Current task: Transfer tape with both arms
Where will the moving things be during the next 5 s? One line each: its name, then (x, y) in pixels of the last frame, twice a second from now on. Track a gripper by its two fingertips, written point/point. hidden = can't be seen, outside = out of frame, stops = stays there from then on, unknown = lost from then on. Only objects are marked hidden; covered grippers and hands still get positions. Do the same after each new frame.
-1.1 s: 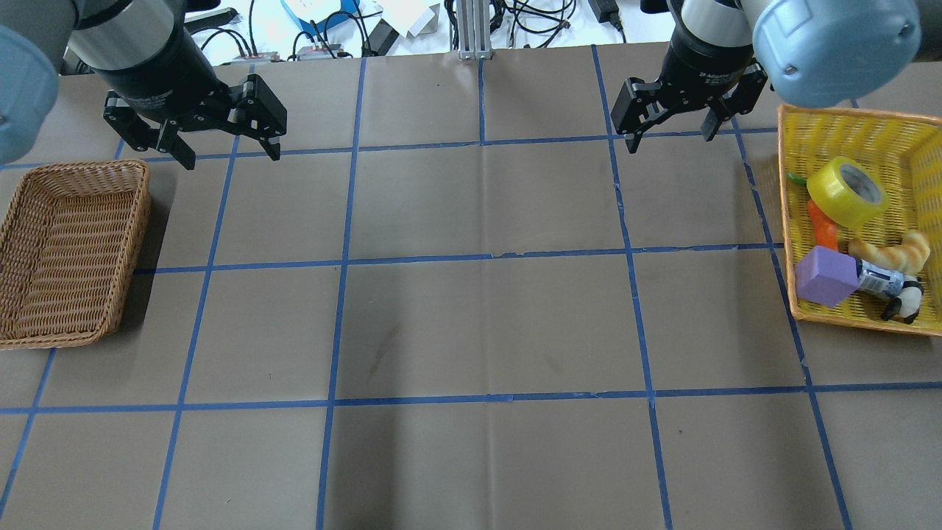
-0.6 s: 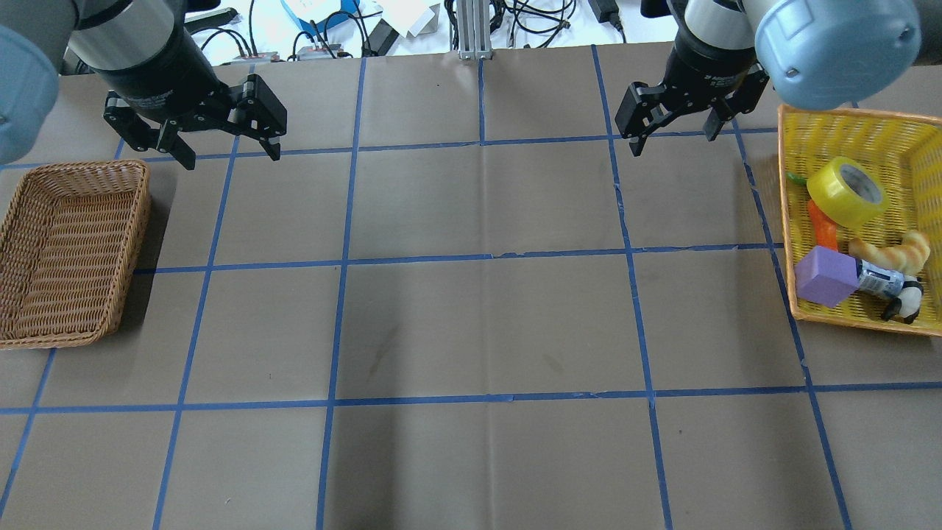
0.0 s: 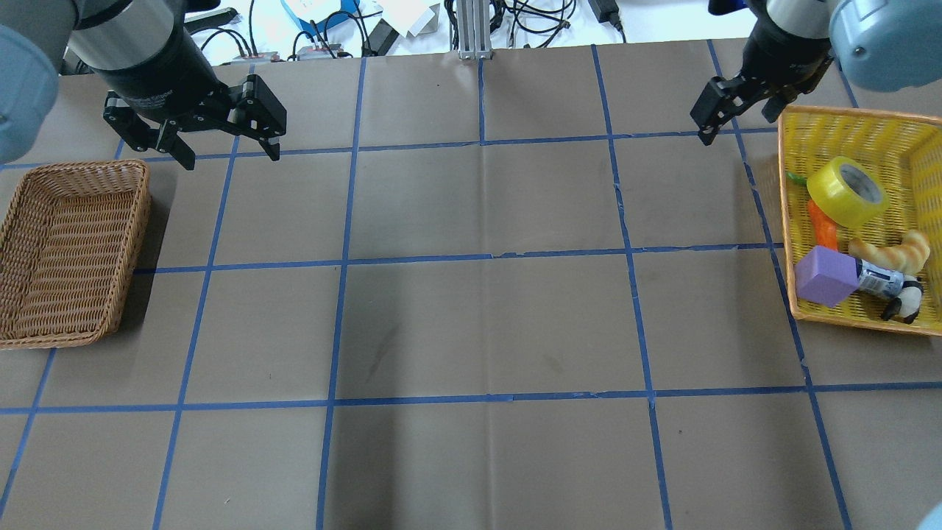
yellow tape roll: (846, 191) (846, 191) (846, 192) (846, 198) (857, 205) (847, 168) (727, 183) (551, 234) (485, 256) (476, 261) (467, 267)
robot's left gripper: (196, 163)/(274, 154) (196, 163)/(274, 155) (197, 162)/(274, 154) (197, 163)/(274, 154) (196, 162)/(274, 154) (194, 162)/(272, 153) (193, 161)/(271, 153) (192, 161)/(271, 153) (182, 166)/(257, 158) (238, 226)/(302, 207) (378, 258)/(428, 232)
robot's right gripper: (710, 139)/(770, 118) (814, 139)/(863, 125) (832, 166)/(872, 160) (819, 194)/(852, 194) (841, 203)/(852, 203) (844, 160)/(855, 159) (695, 141)/(708, 137) (511, 214)/(524, 211) (435, 242)/(466, 236) (501, 175)/(562, 162) (588, 141)/(655, 130)

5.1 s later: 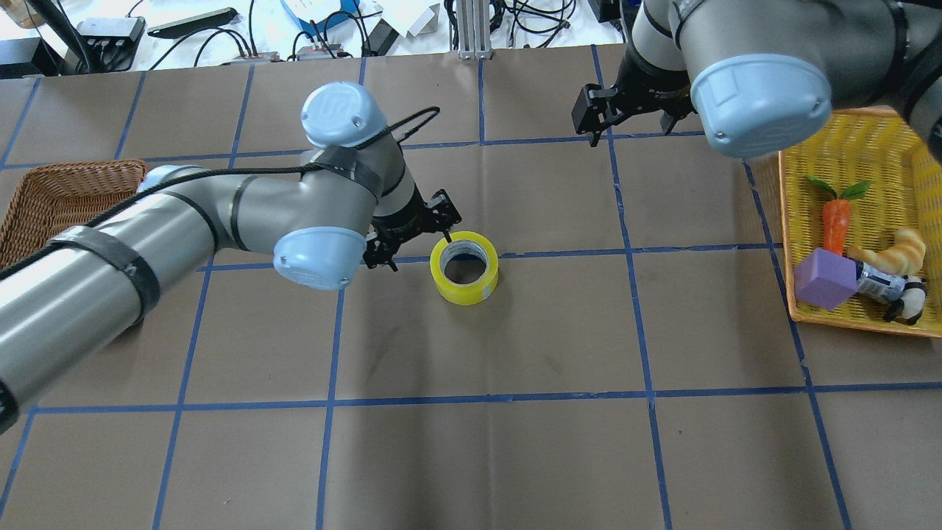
yellow tape roll: (465, 268) (465, 268) (432, 250) (316, 231) (134, 227) (59, 240) (72, 250) stops
robot's left gripper: (395, 264)/(444, 238) (423, 287)/(460, 272) (427, 274)/(439, 269) (287, 231)/(300, 228) (95, 224)/(108, 225) (23, 236)/(33, 238) (10, 236)/(40, 241) (10, 206)/(61, 209) (145, 179)/(212, 170) (239, 183)/(313, 180) (242, 177)/(316, 175)
robot's right gripper: (594, 140)/(661, 129) (614, 142)/(682, 129) (627, 170)/(696, 158) (652, 168)/(726, 159) (638, 161)/(713, 152) (630, 166)/(705, 157) stops

